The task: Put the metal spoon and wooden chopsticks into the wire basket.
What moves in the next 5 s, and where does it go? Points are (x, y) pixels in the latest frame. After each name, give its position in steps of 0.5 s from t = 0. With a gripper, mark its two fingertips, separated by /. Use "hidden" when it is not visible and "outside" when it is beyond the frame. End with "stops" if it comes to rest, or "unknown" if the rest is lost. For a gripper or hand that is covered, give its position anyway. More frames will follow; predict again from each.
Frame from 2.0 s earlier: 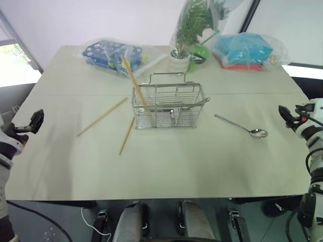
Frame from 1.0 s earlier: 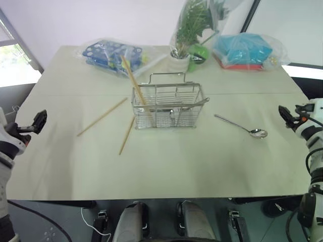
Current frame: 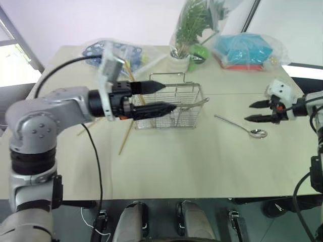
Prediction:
metal spoon: (243, 128) (243, 128) (243, 124) (244, 120) (233, 93) (208, 75) (184, 56) (180, 98) (180, 102) (179, 102) (185, 101)
left gripper: (177, 106)/(166, 86) (177, 129)/(170, 105) (175, 127)/(168, 101) (174, 120)/(166, 94) (169, 112)/(161, 86) (165, 105)/(156, 79) (161, 97)/(150, 73) (160, 95)/(150, 71) (150, 89)/(137, 66) (100, 67)/(82, 47) (107, 100)/(92, 90)
right gripper: (244, 118)/(249, 106) (233, 127)/(238, 116) (235, 124)/(239, 117) (238, 120)/(240, 117) (228, 94)/(230, 92) (204, 77)/(207, 75) (180, 59)/(183, 57) (175, 60)/(184, 56) (181, 63)/(195, 53) (190, 103)/(191, 76) (195, 135)/(197, 110)

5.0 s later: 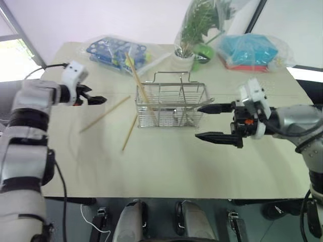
wooden chopstick: (105, 114) (105, 114) (99, 95) (91, 71) (91, 34) (139, 24) (150, 50) (150, 77) (145, 80) stops
left gripper: (107, 100)/(92, 90) (117, 112)/(104, 102) (109, 93)/(100, 86) (97, 66)/(91, 63) (91, 23)/(87, 22) (137, 4)/(133, 4) (155, 22)/(147, 23) (157, 31)/(135, 33) (113, 5)/(90, 5) (110, 46)/(90, 41) (126, 81)/(109, 73)
right gripper: (195, 135)/(197, 110) (194, 139)/(198, 113) (196, 132)/(200, 106) (198, 125)/(203, 101) (200, 118)/(207, 95) (202, 112)/(210, 91) (204, 105)/(213, 85) (206, 101)/(215, 82) (206, 102)/(214, 84) (204, 104)/(213, 85) (203, 106)/(212, 88)

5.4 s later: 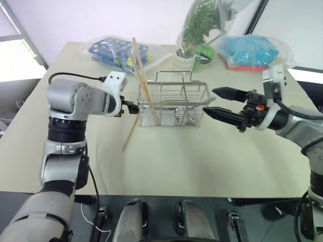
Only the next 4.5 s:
wooden chopstick: (132, 129) (132, 129) (132, 129) (126, 125) (112, 112) (89, 83) (63, 8) (116, 27) (143, 49) (145, 74)
left gripper: (139, 110)/(124, 99) (138, 116)/(125, 106) (139, 118)/(127, 109) (132, 117)/(125, 112) (117, 105)/(113, 103) (90, 77)/(86, 76) (59, 0)/(54, 0) (111, 1)/(107, 1) (142, 17)/(133, 16) (147, 37)/(126, 31)
right gripper: (202, 108)/(211, 90) (202, 114)/(211, 95) (202, 118)/(210, 98) (202, 122)/(210, 101) (202, 123)/(210, 101) (201, 122)/(208, 99) (200, 117)/(207, 94) (202, 111)/(209, 90) (205, 106)/(213, 87) (207, 106)/(217, 88)

